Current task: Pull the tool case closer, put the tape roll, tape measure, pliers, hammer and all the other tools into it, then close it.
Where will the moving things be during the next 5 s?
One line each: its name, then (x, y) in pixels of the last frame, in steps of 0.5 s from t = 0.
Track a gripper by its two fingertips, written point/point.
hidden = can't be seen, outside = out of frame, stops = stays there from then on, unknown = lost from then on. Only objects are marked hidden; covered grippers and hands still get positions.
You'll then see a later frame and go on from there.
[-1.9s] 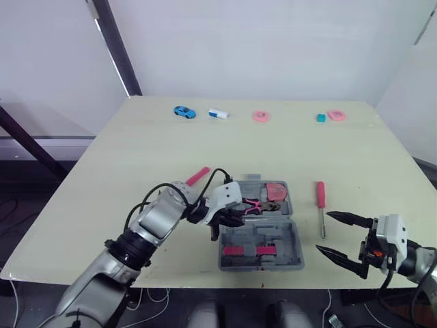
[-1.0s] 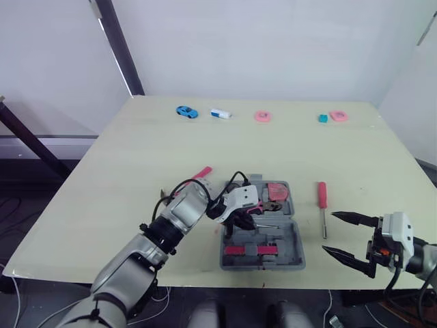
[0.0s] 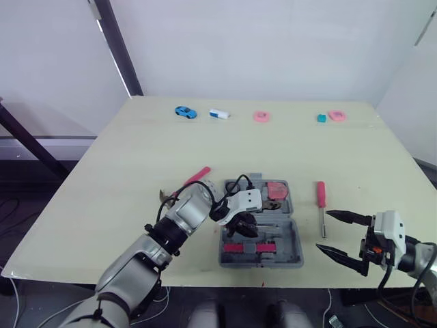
left gripper: (257, 225)/(257, 236) (262, 208)/(262, 218) (252, 200)/(250, 216) (252, 215)/(252, 221) (255, 223)/(255, 226) (256, 223)/(256, 226) (256, 223)/(256, 225) (231, 217)/(234, 221) (200, 210)/(206, 216) (169, 207)/(179, 215) (135, 224)/(155, 232)
right gripper: (326, 213)/(315, 245) (324, 211)/(313, 243) (322, 208)/(310, 240) (319, 208)/(308, 240) (319, 210)/(308, 241) (319, 210)/(309, 241) (319, 209)/(308, 240) (331, 213)/(318, 240) (346, 218)/(330, 241) (364, 226)/(345, 245) (394, 243)/(371, 258)

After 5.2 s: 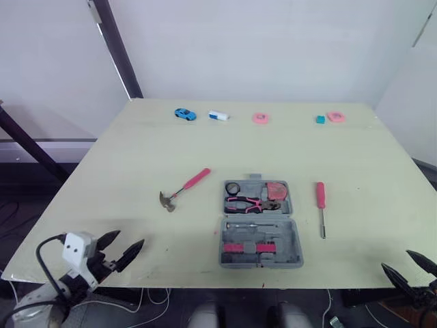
pink-handled hammer: (184, 189) (184, 189) (184, 189) (185, 190) (182, 202) (179, 216) (176, 230) stops
left gripper: (121, 230)/(145, 239) (151, 193)/(170, 206) (170, 186)/(186, 199) (178, 193)/(184, 198) (173, 199)/(182, 203) (166, 204)/(181, 211) (159, 209)/(179, 218) (166, 195)/(175, 220) (175, 215)/(157, 245) (182, 226)/(156, 236) (185, 232)/(164, 234)
right gripper: (406, 250)/(381, 263) (348, 219)/(333, 245) (327, 202)/(314, 232) (320, 199)/(308, 231) (316, 201)/(305, 233) (313, 202)/(303, 236) (309, 204)/(301, 238) (300, 215)/(301, 257) (305, 207)/(307, 247) (304, 206)/(305, 245) (304, 206)/(303, 246)

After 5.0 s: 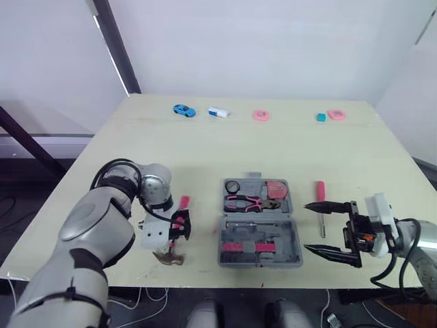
pink-handled hammer: (175, 233) (171, 233) (165, 223) (167, 223) (182, 232) (186, 234) (187, 234) (187, 234) (186, 234) (162, 215) (203, 208)
left gripper: (185, 232)/(164, 234) (175, 236)/(168, 237) (173, 228)/(168, 231) (181, 214)/(182, 217) (186, 213)/(192, 214) (188, 212)/(195, 213) (189, 211)/(197, 212) (191, 210)/(198, 210) (191, 210)/(197, 210) (183, 195)/(186, 199) (230, 202)/(231, 207)
right gripper: (304, 206)/(303, 246) (302, 206)/(302, 245) (300, 208)/(298, 247) (298, 208)/(298, 247) (299, 207)/(298, 245) (301, 205)/(299, 243) (303, 204)/(300, 241) (305, 202)/(301, 239) (302, 202)/(299, 238) (300, 206)/(301, 245) (312, 207)/(311, 245)

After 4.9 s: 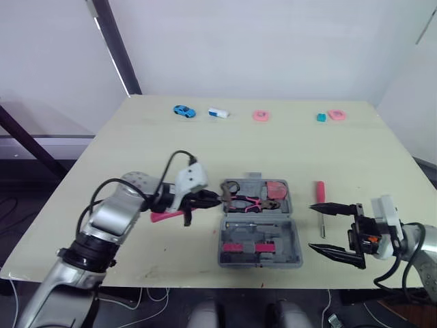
pink-handled hammer: (193, 206) (242, 219) (251, 226) (260, 233) (260, 235) stops
left gripper: (221, 197)/(221, 203) (269, 221)/(268, 225) (276, 228)/(275, 233) (283, 235)/(282, 240) (285, 234)/(284, 244) (286, 227)/(287, 242) (270, 202)/(272, 216) (257, 222)/(258, 225) (259, 229)/(259, 233) (259, 236)/(259, 240) (210, 212)/(213, 218)
right gripper: (309, 206)/(308, 244) (325, 211)/(321, 247) (326, 212)/(320, 248) (326, 214)/(320, 249) (325, 214)/(319, 248) (324, 213)/(318, 248) (324, 212)/(317, 247) (324, 211)/(317, 245) (326, 213)/(319, 246) (328, 214)/(320, 247) (359, 220)/(344, 245)

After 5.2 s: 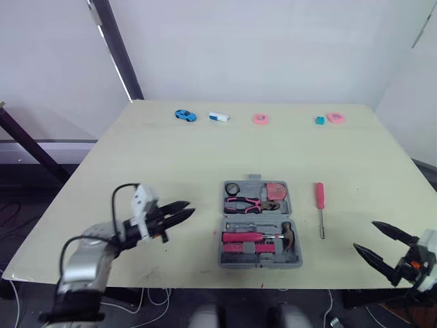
pink-handled screwdriver: (322, 208) (322, 208) (322, 208) (322, 208) (320, 208) (317, 207) (324, 205) (324, 207) (299, 224) (275, 241) (262, 250)
left gripper: (190, 202)/(195, 209) (138, 224)/(158, 235) (154, 206)/(171, 221) (194, 185)/(202, 213) (220, 180)/(222, 216) (222, 179)/(223, 216) (220, 180)/(221, 217) (217, 184)/(217, 221) (210, 201)/(207, 240) (203, 218)/(197, 258) (199, 227)/(191, 268)
right gripper: (371, 222)/(353, 244) (423, 247)/(397, 258) (401, 220)/(377, 231) (348, 196)/(325, 202) (325, 200)/(306, 200) (322, 198)/(305, 199) (327, 200)/(316, 201) (326, 204)/(320, 206) (302, 222)/(298, 225) (278, 239)/(276, 244) (266, 248)/(265, 254)

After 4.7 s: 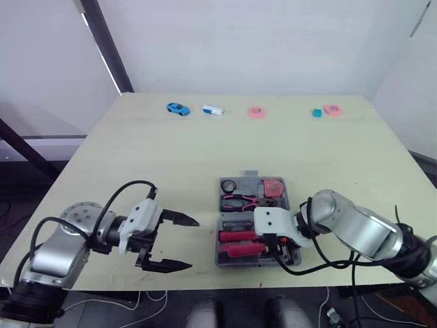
pink-handled screwdriver: (265, 248) (261, 252) (256, 255) stops
left gripper: (200, 225)/(193, 266) (199, 228)/(191, 270) (197, 232)/(189, 274) (197, 233)/(188, 275) (197, 230)/(189, 272) (197, 229)/(190, 270) (196, 216)/(193, 237) (194, 202)/(196, 204) (135, 228)/(141, 233) (148, 218)/(160, 233) (179, 215)/(185, 224)
right gripper: (268, 246)/(268, 251) (264, 250)/(263, 255) (259, 253)/(258, 258) (249, 250)/(247, 263) (236, 241)/(234, 246) (245, 254)/(245, 257) (272, 230)/(271, 233) (298, 206)/(296, 208) (375, 223)/(361, 233) (368, 221)/(350, 235) (327, 213)/(317, 223)

